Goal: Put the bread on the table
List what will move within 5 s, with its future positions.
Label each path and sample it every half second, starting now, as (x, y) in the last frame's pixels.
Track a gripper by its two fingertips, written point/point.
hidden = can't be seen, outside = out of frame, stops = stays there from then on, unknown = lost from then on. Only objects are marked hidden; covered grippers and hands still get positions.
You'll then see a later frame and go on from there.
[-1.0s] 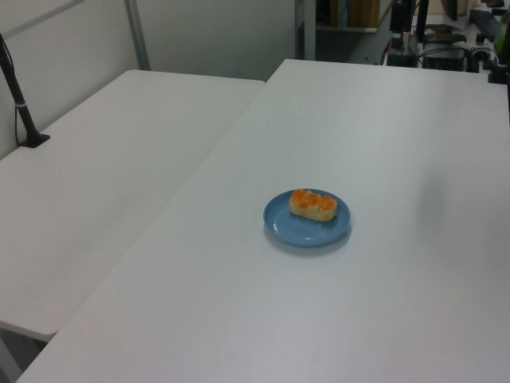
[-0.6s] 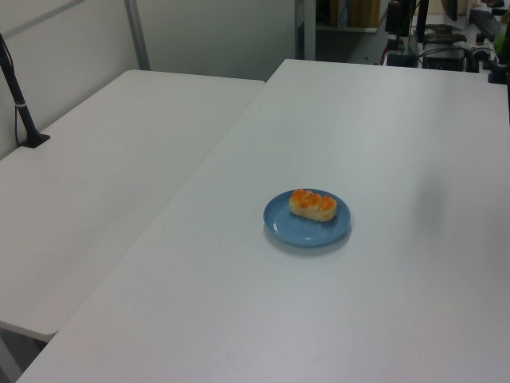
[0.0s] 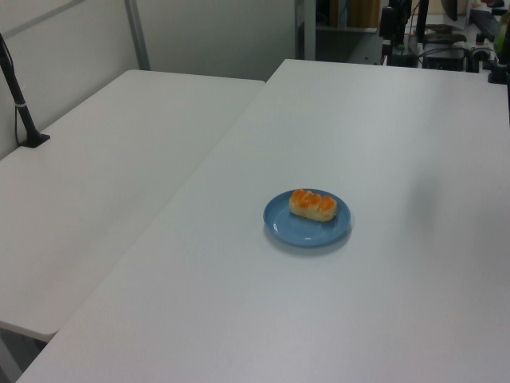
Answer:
orange-topped bread loaf: (313, 205) (313, 205) (313, 205) (313, 205) (313, 205) (313, 205) (312, 206) (309, 207) (309, 186) (328, 145) (352, 112)
gripper: (399, 41)/(388, 54) (399, 40)/(388, 53) (398, 36)/(391, 51) (362, 90)/(352, 104) (328, 147)/(311, 162) (323, 181)/(307, 199) (324, 195)/(308, 214) (316, 208)/(308, 217) (314, 189)/(311, 192) (333, 146)/(331, 150) (354, 110)/(353, 113)

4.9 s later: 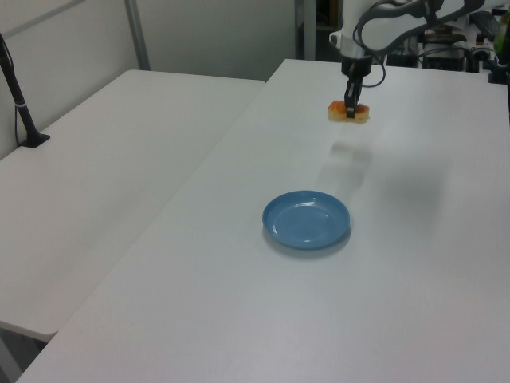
orange-topped bread loaf: (349, 113) (372, 107) (391, 112) stops
gripper: (352, 114)/(351, 117) (375, 107)/(375, 109) (394, 110)/(394, 114) (394, 92)/(393, 107) (404, 37)/(388, 48) (398, 26)/(376, 37) (394, 35)/(382, 50) stops

